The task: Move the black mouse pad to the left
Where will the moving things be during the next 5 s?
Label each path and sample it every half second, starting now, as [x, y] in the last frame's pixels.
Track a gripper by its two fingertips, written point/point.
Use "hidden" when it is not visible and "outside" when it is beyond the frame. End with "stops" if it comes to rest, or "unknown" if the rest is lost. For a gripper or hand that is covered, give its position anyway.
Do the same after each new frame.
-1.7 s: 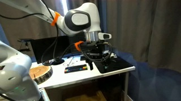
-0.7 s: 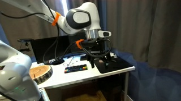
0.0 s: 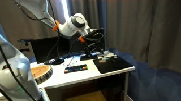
gripper: [103, 54]/[93, 58] [100, 52]/[92, 58] [98, 52]/[91, 57] [94, 56]/[88, 61] [95, 60]/[89, 65] [100, 61]/[95, 66] [100, 61]/[95, 66] [100, 63]/[96, 68] [102, 66]/[97, 71] [104, 66]/[99, 71] [106, 66]/[102, 71]

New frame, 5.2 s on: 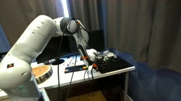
black computer mouse: [113, 61] [113, 61] [113, 61] [113, 61] [113, 61] [113, 61] [113, 61] [113, 61] [113, 61] [112, 62] [110, 63]
gripper: [107, 66]/[102, 71] [104, 66]/[99, 71] [101, 66]/[96, 71] [102, 66]/[97, 71] [103, 67]/[99, 70] [103, 68]/[99, 72] [103, 70]/[100, 72] [103, 70]/[101, 71] [103, 70]/[102, 70] [99, 68]/[99, 68] [94, 70]/[94, 70]

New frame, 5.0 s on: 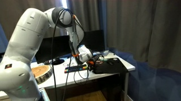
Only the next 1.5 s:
gripper: [94, 70]/[94, 70] [93, 70]/[93, 70] [90, 70]/[90, 71] [91, 68]/[89, 70]

